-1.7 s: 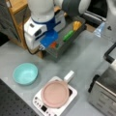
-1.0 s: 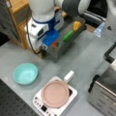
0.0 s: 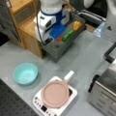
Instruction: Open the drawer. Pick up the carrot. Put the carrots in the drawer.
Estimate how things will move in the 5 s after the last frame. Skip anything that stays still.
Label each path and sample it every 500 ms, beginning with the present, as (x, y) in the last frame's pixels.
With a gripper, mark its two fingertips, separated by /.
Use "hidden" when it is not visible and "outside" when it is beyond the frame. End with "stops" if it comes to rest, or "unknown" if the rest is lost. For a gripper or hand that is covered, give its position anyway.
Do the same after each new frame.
orange toy carrot: (59, 38) (58, 38) (58, 37) (58, 36) (56, 42) (57, 42) stops
gripper: (53, 39)/(57, 35) (53, 39)/(57, 35) (52, 39)/(56, 35) (52, 38)/(56, 34) (53, 36)/(57, 32) (50, 38)/(60, 30) (50, 38)/(60, 30) (50, 38)/(61, 30) (55, 33)/(69, 29) (63, 31)/(78, 29) (71, 38)/(87, 39)

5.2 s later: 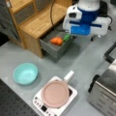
orange toy carrot: (57, 41) (57, 41) (57, 41) (57, 41) (57, 41) (57, 41) (57, 41) (57, 41) (57, 41) (57, 41) (54, 39)
gray fabric drawer: (62, 35) (62, 35) (62, 35) (62, 35) (62, 35) (62, 35) (62, 35) (62, 35) (62, 35) (62, 35) (60, 34)
green toy vegetable: (69, 36) (69, 36) (69, 36) (69, 36) (69, 36) (69, 36) (69, 36) (69, 36) (69, 36) (69, 36) (65, 34)
gripper: (75, 38)/(91, 40) (78, 36)/(94, 39) (79, 36)/(94, 40) (81, 37)/(95, 44) (79, 40)/(93, 46) (78, 40)/(92, 46) (78, 40)/(91, 47) (76, 42)/(88, 49) (74, 43)/(87, 49) (73, 42)/(86, 48) (69, 38)/(80, 44)

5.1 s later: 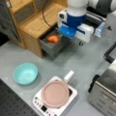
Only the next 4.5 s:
orange toy carrot: (53, 39) (53, 39) (50, 37) (49, 36) stops
gray fabric drawer: (59, 34) (59, 34) (57, 32) (56, 32) stops
green toy vegetable: (65, 33) (64, 33) (61, 31) (60, 30) stops
gripper: (68, 38)/(80, 44) (68, 37)/(79, 43) (66, 35)/(78, 41) (65, 34)/(76, 41) (64, 34)/(76, 40) (63, 33)/(75, 39) (65, 35)/(78, 41) (70, 39)/(83, 44) (68, 37)/(82, 43) (69, 36)/(83, 42)

